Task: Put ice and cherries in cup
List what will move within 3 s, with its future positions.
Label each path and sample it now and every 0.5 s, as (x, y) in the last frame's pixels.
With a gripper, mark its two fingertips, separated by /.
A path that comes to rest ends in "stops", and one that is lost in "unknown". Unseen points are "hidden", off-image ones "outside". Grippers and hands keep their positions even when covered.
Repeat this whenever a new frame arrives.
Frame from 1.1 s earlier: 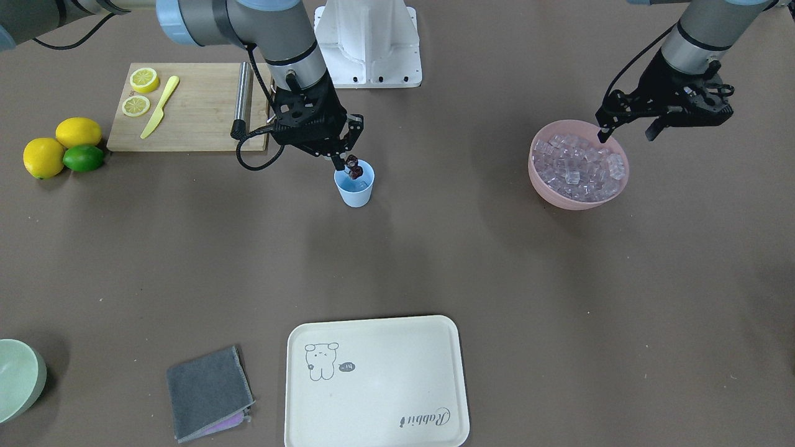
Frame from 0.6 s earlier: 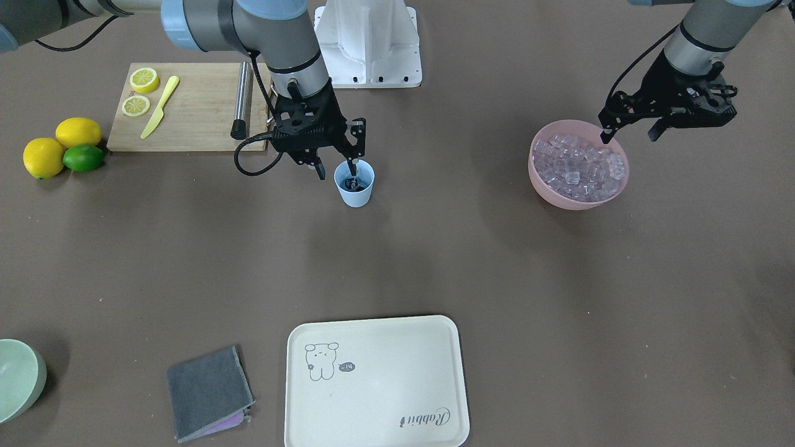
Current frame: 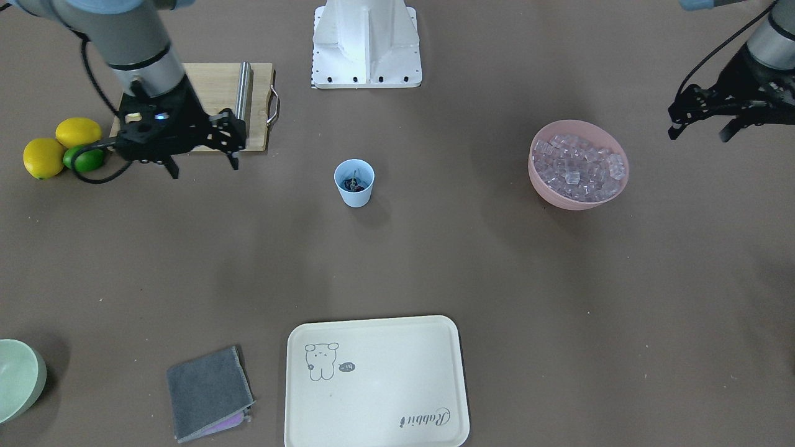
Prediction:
robot's left gripper: (719, 139)/(670, 137) (786, 120)/(739, 113) outside/(773, 105) outside/(792, 103) stops
robot's right gripper: (239, 167)/(185, 175) (88, 173)/(27, 188) outside outside stops

